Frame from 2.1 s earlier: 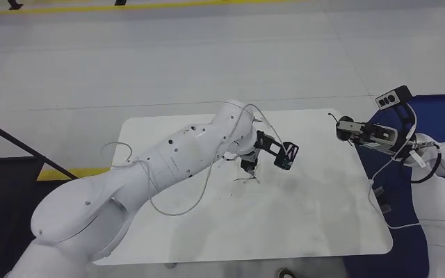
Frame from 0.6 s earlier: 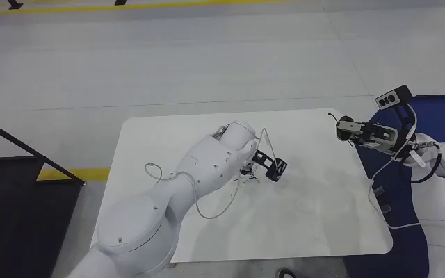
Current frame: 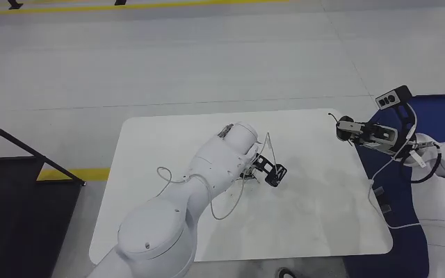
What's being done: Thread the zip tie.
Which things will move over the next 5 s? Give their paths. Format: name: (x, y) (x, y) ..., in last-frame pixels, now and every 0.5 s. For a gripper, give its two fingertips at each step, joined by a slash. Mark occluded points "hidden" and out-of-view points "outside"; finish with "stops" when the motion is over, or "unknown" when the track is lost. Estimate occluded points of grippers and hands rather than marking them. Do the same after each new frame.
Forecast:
robot's left gripper: (257, 168)/(250, 178) (256, 167)/(255, 167) (262, 165)/(262, 165) (276, 172)/(276, 172) (289, 177)/(289, 177) (272, 163)/(272, 164) (267, 166)/(267, 166) (267, 167)/(267, 168) (267, 167)/(267, 168) (264, 171)/(264, 171) (258, 172)/(258, 172)

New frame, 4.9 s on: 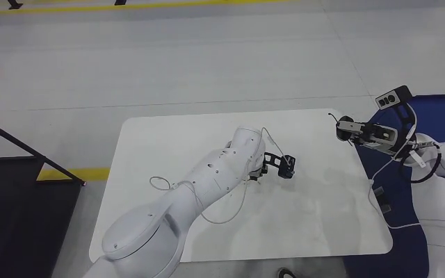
robot's left gripper: (260, 173)/(260, 174) (254, 169)/(252, 177) (252, 173)/(250, 181) (254, 178)/(251, 187) (253, 182)/(253, 182) (257, 173)/(257, 174) (250, 175)/(247, 183) (254, 180)/(251, 186) (253, 183)/(252, 186) (255, 180)/(255, 180) (262, 172)/(262, 172)

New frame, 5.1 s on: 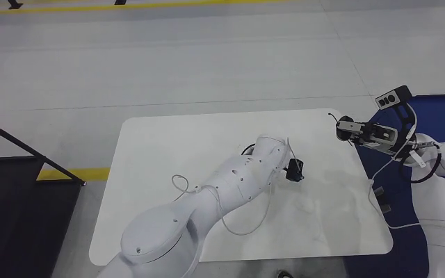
black zip tie: (341, 129) (341, 129) (340, 129) (357, 139) (341, 148) (339, 149) (317, 161) stops
black zip tie: hidden hidden hidden hidden (268, 161) (270, 157) (269, 147) stops
robot's left gripper: (261, 170)/(261, 171) (264, 176)/(264, 176) (266, 176)/(266, 177) (274, 162)/(274, 162) (272, 161)/(272, 161) (273, 157)/(273, 158) (271, 145)/(271, 146) stops
robot's right gripper: (336, 124)/(336, 124) (336, 124)/(336, 124) (336, 124)/(336, 124) (357, 137)/(357, 137) (336, 144)/(335, 144) (334, 145)/(334, 145) (313, 156)/(312, 156) stops

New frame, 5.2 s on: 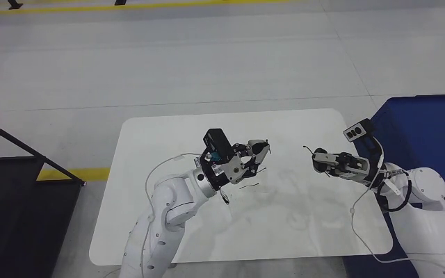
black zip tie: (317, 161) (317, 161) (313, 161) (311, 163) (309, 166) (307, 168) stops
black zip tie: (269, 147) (269, 147) (281, 148) (288, 146) (293, 142) stops
robot's left gripper: (270, 144)/(270, 145) (270, 144)/(270, 145) (279, 146)/(280, 146) (291, 143)/(291, 143) (292, 136)/(293, 136) (296, 137)/(296, 137) (294, 138)/(295, 138) stops
robot's right gripper: (312, 156)/(312, 156) (312, 156)/(312, 156) (310, 155)/(310, 156) (303, 156)/(303, 156) (303, 164)/(303, 164) stops

